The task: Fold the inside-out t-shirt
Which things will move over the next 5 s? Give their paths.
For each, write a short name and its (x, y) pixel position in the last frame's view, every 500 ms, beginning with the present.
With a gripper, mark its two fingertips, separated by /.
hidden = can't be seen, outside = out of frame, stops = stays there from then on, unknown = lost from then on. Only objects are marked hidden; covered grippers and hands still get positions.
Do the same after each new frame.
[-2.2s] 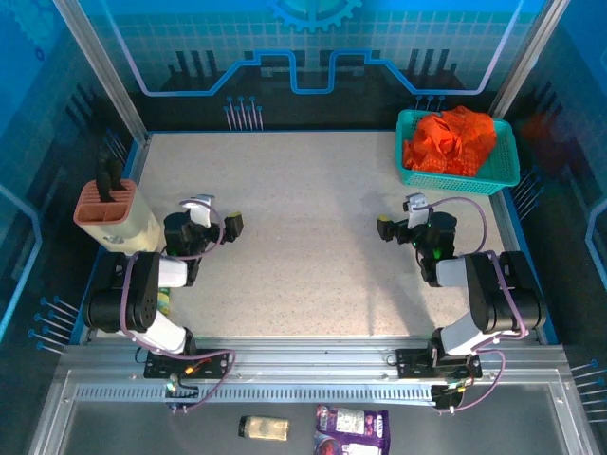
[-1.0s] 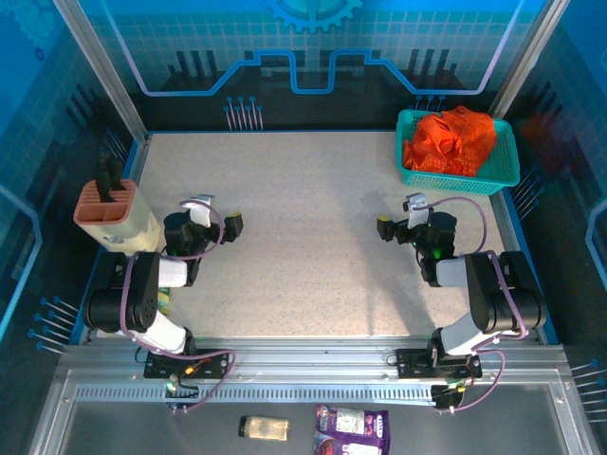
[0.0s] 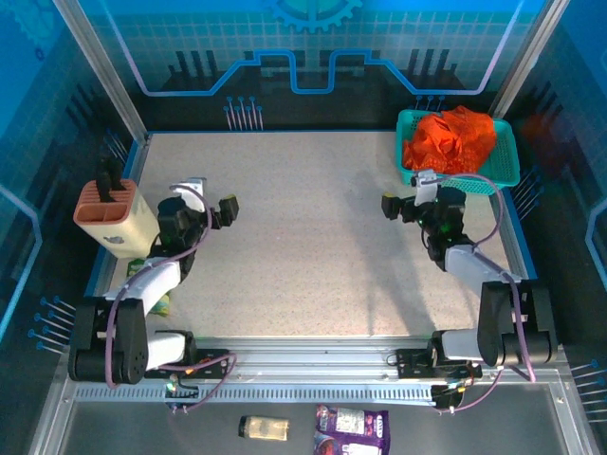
orange t-shirt: (450, 143) (450, 143) (450, 143) (449, 144) (449, 145) (438, 132) (381, 134) (331, 183) (323, 223) (325, 229) (326, 228)
robot's left gripper: (201, 194)/(232, 196) (199, 194)/(229, 186) (210, 210)/(237, 201) (214, 216)/(240, 206) (216, 216)/(242, 205) (227, 204)/(252, 194) (240, 191)/(265, 183) (228, 177)/(255, 171) (252, 201)/(274, 197) (290, 209)/(309, 211) (291, 223)/(299, 225)
robot's right gripper: (387, 194)/(418, 187) (406, 154)/(429, 157) (422, 145)/(441, 150) (425, 140)/(437, 143) (433, 140)/(434, 140) (456, 86)/(456, 86) (390, 63)/(391, 63) (363, 93)/(364, 93) (383, 182)/(392, 185) (350, 207)/(363, 207) (358, 207)/(367, 205)

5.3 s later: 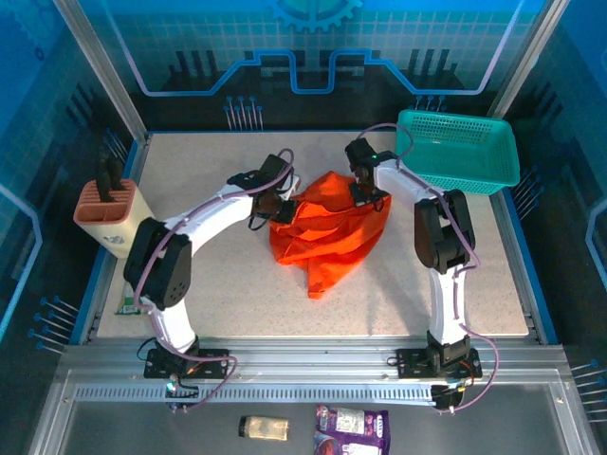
orange t-shirt: (326, 227) (335, 210) (344, 192) (349, 182) (338, 202) (328, 221) (320, 237) stops
robot's left gripper: (287, 215)/(289, 216) (269, 151)/(281, 155) (304, 175)/(320, 182) (321, 208)/(332, 213) (282, 166)/(282, 166) (290, 177)/(292, 179) (274, 229)/(287, 230) (254, 262)/(272, 260) (262, 266)/(262, 266) (262, 264)/(262, 264) (258, 257)/(258, 257)
robot's right gripper: (368, 200)/(369, 199) (377, 109)/(378, 109) (364, 93)/(365, 93) (361, 86)/(361, 85) (373, 101)/(374, 101) (400, 168)/(405, 169) (383, 200)/(394, 201) (354, 222)/(365, 222) (332, 240)/(344, 240) (340, 254)/(353, 253) (342, 255)/(343, 255)

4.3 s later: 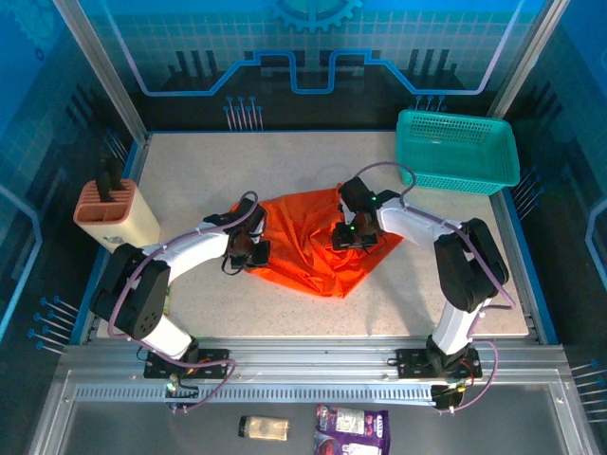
orange t-shirt: (320, 237) (318, 237) (316, 236) (311, 220) (305, 194) (309, 201) (311, 209) (312, 218) stops
robot's left gripper: (262, 264)/(262, 264) (261, 262)/(262, 262) (256, 252)/(256, 252) (256, 250)/(256, 250) (215, 179)/(215, 179) (250, 161)/(250, 161) (339, 248)/(346, 255) (287, 232)/(297, 238) (260, 212)/(272, 214) (263, 209)/(274, 212) (308, 225)/(321, 239)
robot's right gripper: (338, 247)/(350, 246) (339, 257)/(344, 258) (341, 249)/(352, 249) (346, 256)/(347, 256) (330, 152)/(330, 152) (345, 97)/(345, 97) (374, 148)/(384, 150) (348, 206)/(359, 205) (339, 269)/(351, 270) (340, 272)/(341, 272) (356, 246)/(356, 246)

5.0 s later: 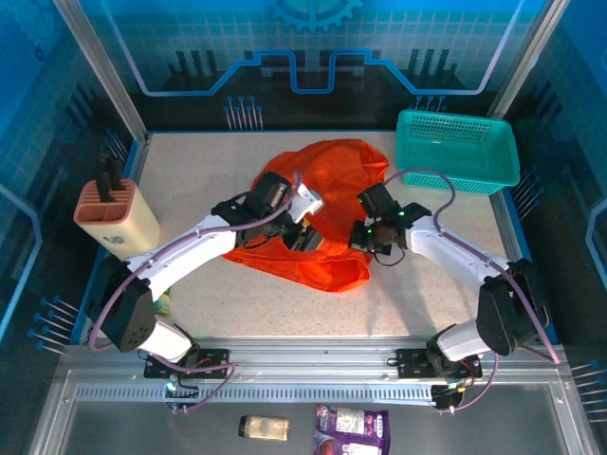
orange t-shirt: (314, 217) (323, 216) (333, 216) (342, 215) (344, 215) (346, 214) (348, 217) (348, 220) stops
robot's left gripper: (308, 225)/(320, 239) (330, 236)/(342, 264) (321, 222)/(335, 247) (318, 233)/(323, 241) (331, 225)/(331, 225) (332, 198)/(332, 198) (333, 205)/(333, 206) (332, 203)/(333, 203) (341, 217)/(341, 217) (343, 208)/(343, 209) (340, 211)/(341, 211)
robot's right gripper: (355, 247)/(356, 247) (367, 235)/(368, 235) (380, 224)/(381, 224) (412, 217)/(412, 217) (407, 219)/(411, 221) (376, 238)/(378, 237) (337, 253)/(337, 253) (368, 209)/(368, 209) (387, 222)/(389, 222) (353, 249)/(354, 249) (341, 253)/(342, 252)

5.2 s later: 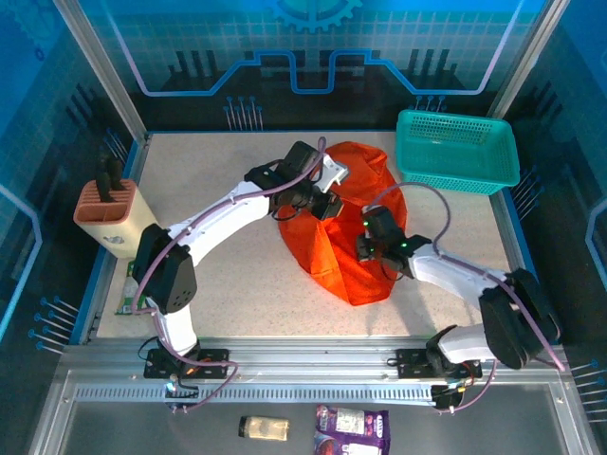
orange t-shirt: (345, 224) (345, 223) (345, 223) (346, 221) (348, 219) (343, 226) (337, 219) (334, 216) (333, 220) (333, 226) (325, 219)
robot's left gripper: (339, 208)/(339, 208) (339, 201)/(340, 201) (339, 203)/(339, 203) (338, 204)/(339, 205) (349, 197)/(350, 197) (368, 198)/(368, 198) (368, 195)/(368, 195) (361, 192)/(361, 192) (339, 181)/(339, 181) (292, 197)/(292, 197) (263, 209)/(264, 209)
robot's right gripper: (363, 242)/(364, 241) (367, 237)/(377, 237) (341, 251)/(341, 251) (342, 251)/(343, 251) (346, 239)/(347, 239) (316, 232)/(326, 229) (303, 210)/(329, 205) (312, 223)/(336, 219) (331, 233)/(332, 233) (326, 221)/(327, 221) (329, 198)/(330, 197)

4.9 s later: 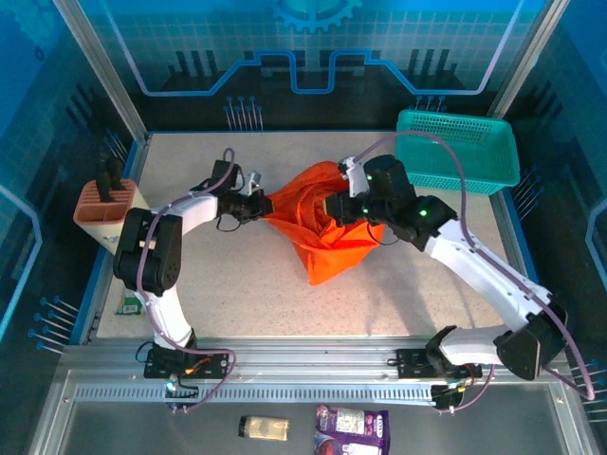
orange t-shirt: (325, 221) (321, 212) (324, 232) (315, 236) (311, 235) (309, 233) (310, 224) (310, 213) (314, 226) (320, 248) (320, 248)
robot's left gripper: (273, 211)/(274, 211) (235, 208)/(236, 208) (227, 203)/(227, 202) (234, 196)/(234, 196) (240, 199)/(240, 198) (239, 195)/(240, 195) (202, 131)/(202, 131) (208, 137)/(209, 137) (269, 166)/(276, 163) (266, 200)/(279, 197) (269, 232)/(283, 229)
robot's right gripper: (326, 203)/(326, 203) (380, 188)/(381, 188) (423, 259)/(423, 260) (409, 246)/(422, 253) (337, 228)/(351, 226) (350, 219)/(351, 219) (446, 132)/(447, 132) (447, 174)/(448, 175) (420, 227)/(420, 227) (418, 224)/(418, 224) (416, 222)/(417, 222)

